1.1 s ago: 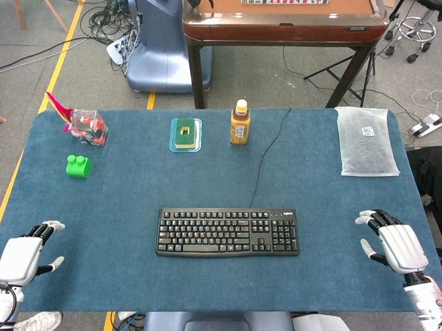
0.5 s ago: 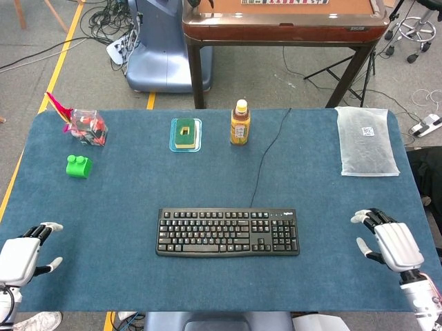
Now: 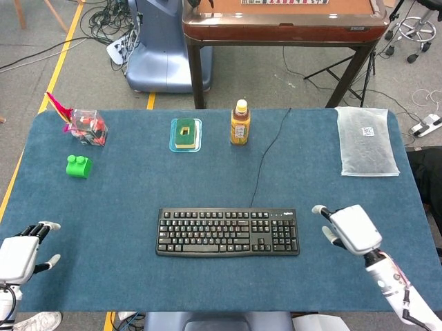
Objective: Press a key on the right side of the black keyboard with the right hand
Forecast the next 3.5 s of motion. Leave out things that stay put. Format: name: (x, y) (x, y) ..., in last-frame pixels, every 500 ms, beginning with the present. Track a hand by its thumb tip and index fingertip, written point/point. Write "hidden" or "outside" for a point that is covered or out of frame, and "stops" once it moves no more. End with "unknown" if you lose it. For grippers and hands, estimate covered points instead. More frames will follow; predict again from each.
right robot hand: (324, 228)/(313, 212) (284, 222)/(271, 212) (266, 223)/(253, 213) (261, 222)/(250, 212) (255, 221)/(244, 212) (252, 222)/(242, 213) (262, 217)/(251, 207) (297, 218)/(287, 208)

